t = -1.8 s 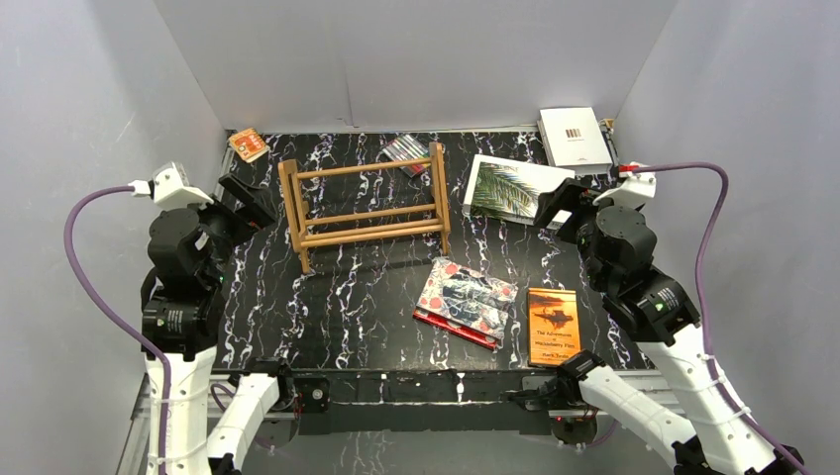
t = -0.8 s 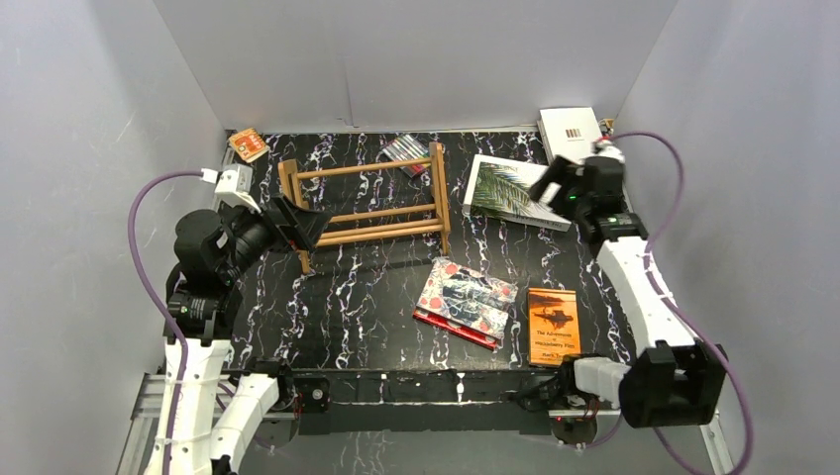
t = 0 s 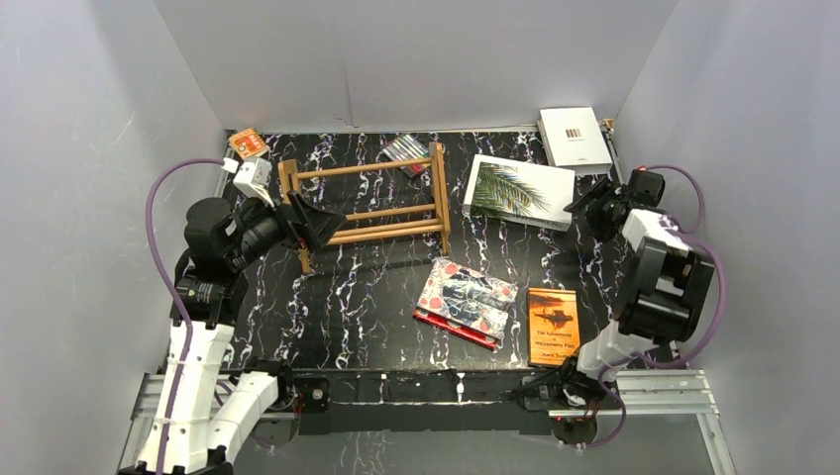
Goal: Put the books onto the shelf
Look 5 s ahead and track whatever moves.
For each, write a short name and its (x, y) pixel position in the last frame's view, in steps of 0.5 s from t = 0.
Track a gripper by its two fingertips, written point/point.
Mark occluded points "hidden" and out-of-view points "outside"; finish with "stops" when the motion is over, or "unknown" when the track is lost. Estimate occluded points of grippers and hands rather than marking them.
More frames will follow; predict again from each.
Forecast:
robot's left gripper: (315, 211)/(345, 215) (320, 209)/(349, 214) (324, 206)/(351, 209) (371, 194)/(394, 198) (432, 187)/(460, 199) (476, 186)/(508, 204) (477, 181)/(514, 190) (455, 177)/(492, 183) (441, 182)/(477, 186) (445, 191)/(480, 193) (450, 195)/(483, 198)
robot's right gripper: (568, 208)/(584, 227) (565, 213)/(577, 224) (563, 209)/(571, 215) (558, 218)/(560, 220) (556, 216)/(557, 217) (555, 215)/(563, 222) (557, 221)/(569, 234) (554, 217)/(569, 232) (540, 212)/(555, 227) stops

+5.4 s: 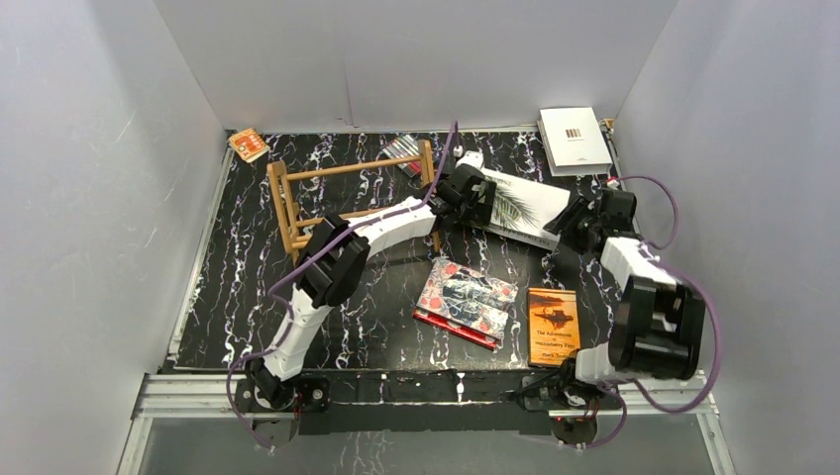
palm leaf cover book: (515, 206) (520, 221) (522, 229) (522, 228) (521, 224) (524, 224) (527, 224) stops
robot's left gripper: (453, 207)/(487, 214) (455, 230)/(489, 240) (457, 224)/(492, 237) (458, 215)/(494, 227) (458, 225)/(491, 233) (463, 231)/(496, 238) (468, 235)/(500, 244) (471, 230)/(503, 246) (492, 179)/(522, 201) (491, 177)/(520, 196) (490, 186)/(517, 202)
robot's right gripper: (545, 226)/(559, 237) (552, 248)/(568, 263) (550, 252)/(572, 273) (547, 251)/(567, 273) (546, 246)/(564, 264) (548, 226)/(565, 241) (554, 238)/(571, 262) (551, 246)/(564, 273) (548, 248)/(561, 275) (545, 253)/(559, 280) (545, 254)/(559, 280)

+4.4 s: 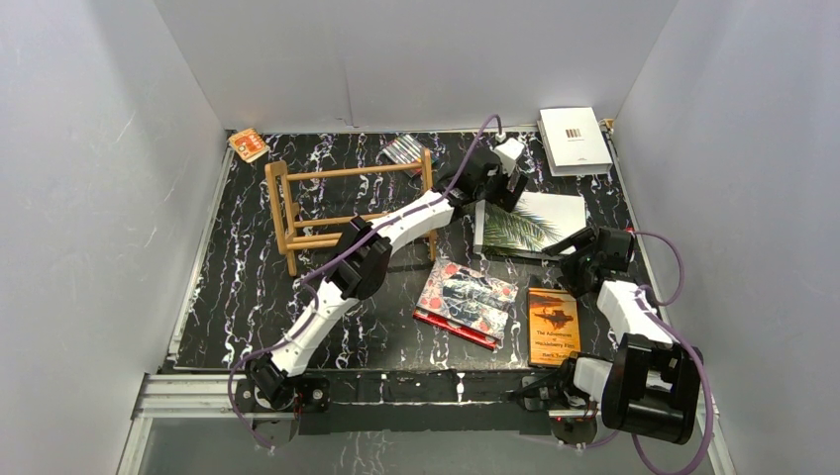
palm leaf cover book: (530, 226) (530, 228) (529, 230) (528, 230) (524, 221) (526, 218) (531, 215) (533, 217) (531, 221) (523, 227) (516, 249)
robot's left gripper: (491, 178)/(519, 197) (489, 186)/(517, 202) (488, 203)/(515, 217) (480, 216)/(506, 227) (475, 225)/(503, 235) (479, 229)/(506, 236) (485, 234)/(511, 240) (487, 236)/(513, 241) (490, 228)/(516, 235) (488, 215)/(516, 221) (476, 251)/(504, 260)
robot's right gripper: (546, 250)/(560, 276) (545, 254)/(559, 281) (545, 249)/(559, 275) (539, 235)/(551, 260) (536, 218)/(547, 240) (540, 209)/(552, 228) (544, 210)/(558, 229) (545, 212)/(561, 230) (546, 216)/(563, 234) (544, 216)/(560, 234) (534, 249)/(550, 268)

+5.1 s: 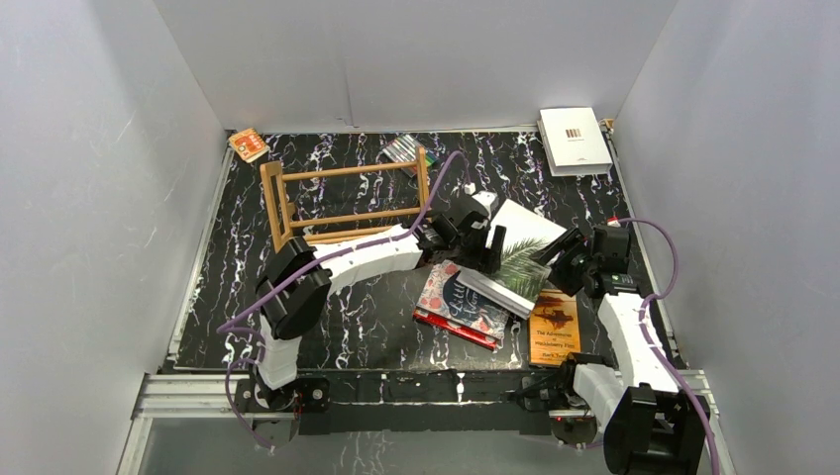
palm leaf cover book: (515, 257) (515, 258) (513, 258) (507, 253) (508, 240) (510, 226) (511, 210) (498, 186) (426, 186) (373, 174) (337, 156)
robot's left gripper: (472, 259)/(500, 268) (459, 263)/(484, 272) (459, 265)/(483, 273) (456, 267)/(479, 274) (452, 267)/(473, 270) (454, 265)/(475, 268) (442, 230)/(470, 235) (376, 198)/(414, 194) (305, 200)/(348, 188) (289, 174)/(333, 157) (248, 139)/(297, 117)
robot's right gripper: (532, 256)/(547, 275) (534, 260)/(556, 282) (524, 259)/(542, 281) (521, 261)/(530, 275) (519, 252)/(527, 262) (516, 248)/(521, 253) (526, 229)/(534, 232) (510, 204)/(520, 205) (437, 194)/(449, 192) (368, 210)/(383, 202) (353, 193)/(369, 186)

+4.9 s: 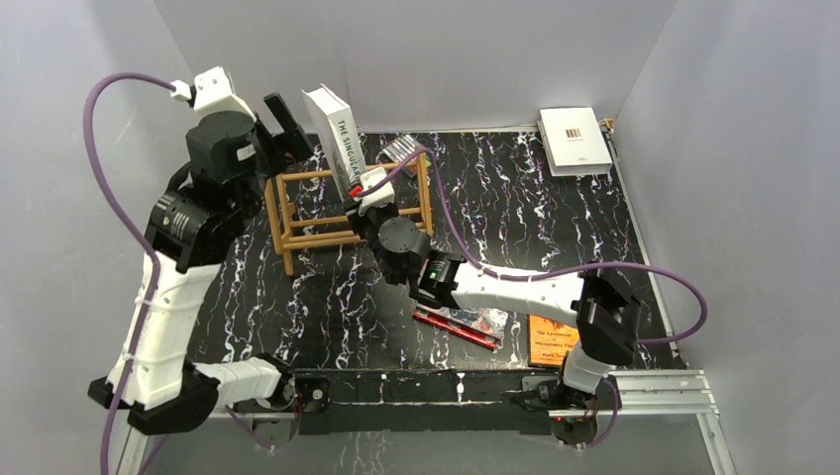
palm leaf cover book: (340, 155) (313, 166) (291, 175) (286, 178) (282, 182) stops
robot's left gripper: (249, 147)/(299, 126) (201, 150)/(235, 118) (180, 180)/(210, 144) (174, 181)/(205, 145) (166, 175)/(198, 138) (170, 171)/(202, 134) (201, 173)/(233, 141) (254, 213)/(290, 194) (266, 205)/(298, 191) (273, 196)/(296, 186) (268, 194)/(283, 190)
robot's right gripper: (352, 193)/(368, 186) (336, 193)/(352, 187) (296, 207)/(312, 201) (285, 211)/(302, 205) (273, 214)/(293, 208) (270, 224)/(296, 215) (271, 209)/(303, 199) (319, 214)/(349, 208) (364, 229)/(393, 224) (388, 230)/(417, 228) (393, 232)/(422, 230)

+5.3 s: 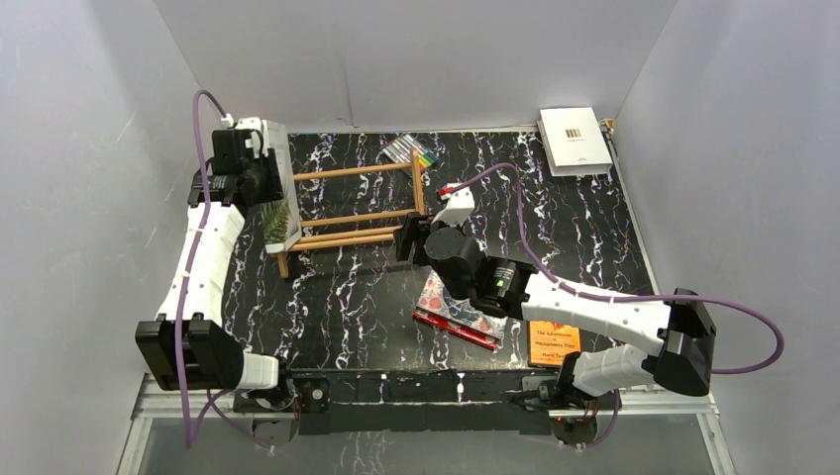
white book with small striped logo: (574, 140) (574, 140) (574, 140) (574, 140) (574, 140) (574, 140) (569, 144) (556, 156) (543, 167) (533, 179) (529, 191)
robot's left gripper: (260, 192)/(276, 190) (244, 193)/(278, 188) (231, 150)/(277, 144) (315, 160)/(343, 160) (342, 178)/(370, 178) (351, 200)/(377, 196) (354, 199)/(379, 194) (354, 199)/(380, 194) (355, 199)/(380, 194) (395, 194)/(421, 195) (473, 200)/(507, 203)
robot's right gripper: (397, 230)/(426, 228) (400, 228)/(429, 226) (421, 202)/(451, 202) (503, 157)/(532, 166) (559, 166)/(577, 185) (560, 163)/(569, 182) (564, 158)/(567, 167) (565, 163)/(565, 163) (555, 181)/(555, 181) (526, 214)/(526, 214) (528, 225)/(534, 240)

